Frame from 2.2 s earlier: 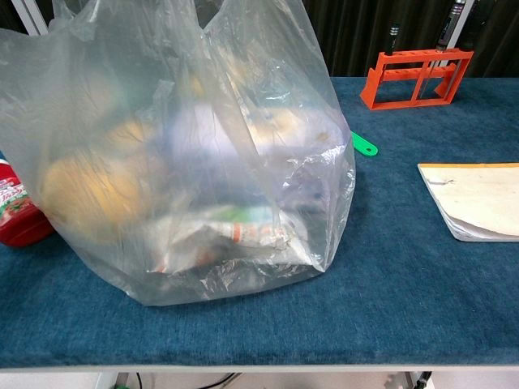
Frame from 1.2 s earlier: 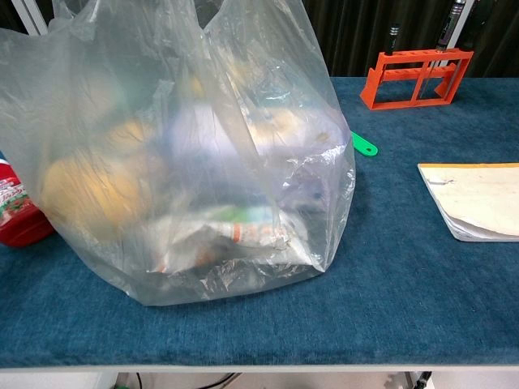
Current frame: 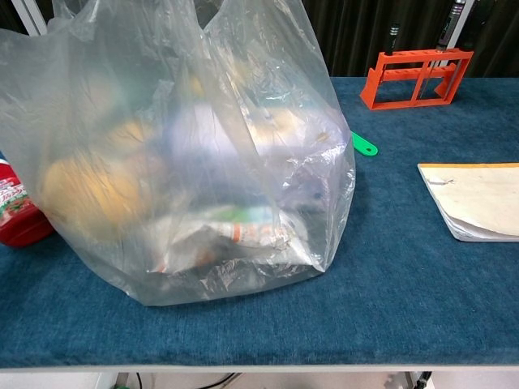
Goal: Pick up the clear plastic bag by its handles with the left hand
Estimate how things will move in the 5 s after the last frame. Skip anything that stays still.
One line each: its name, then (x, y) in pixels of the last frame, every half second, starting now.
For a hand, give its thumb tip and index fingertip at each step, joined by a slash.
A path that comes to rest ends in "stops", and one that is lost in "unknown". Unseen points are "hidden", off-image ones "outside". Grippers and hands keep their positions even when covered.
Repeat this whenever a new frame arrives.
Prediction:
left black robot hand: outside (18, 2)/(19, 29) (62, 23)/(41, 35) (67, 13)/(42, 34) (58, 12)/(49, 28) (48, 6)/(39, 32) (29, 1)/(29, 36) (13, 0)/(25, 32) outside (39, 3)/(18, 5) (10, 5)/(2, 16)

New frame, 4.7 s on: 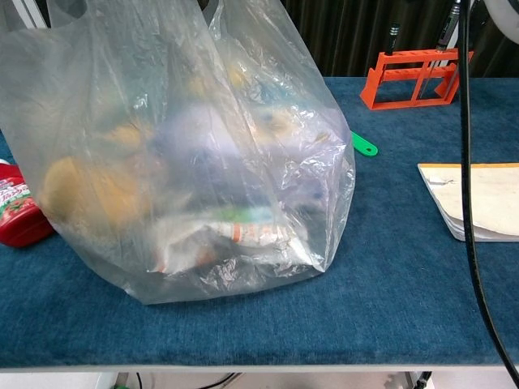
clear plastic bag of groceries: (175, 142) (174, 139) (177, 137) (181, 135) (182, 133) (180, 129) (178, 126) (180, 126) (184, 127) (189, 127) (190, 126)
left black robot hand: outside (10, 5)/(2, 16) (48, 1)/(42, 19) outside outside outside (16, 16)/(2, 23) outside outside outside outside

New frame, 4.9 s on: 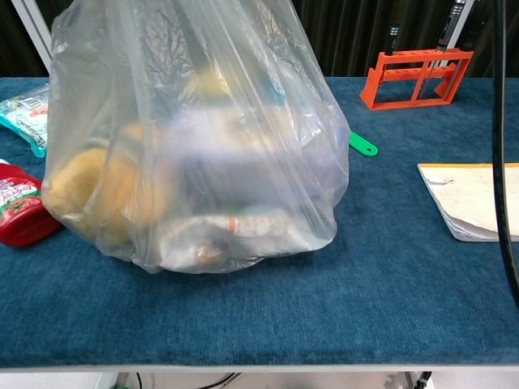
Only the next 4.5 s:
clear plastic bag of groceries: (191, 126) (188, 126) (189, 126) (192, 127) (188, 123) (178, 117) (181, 113) (154, 79) (154, 65) (154, 53)

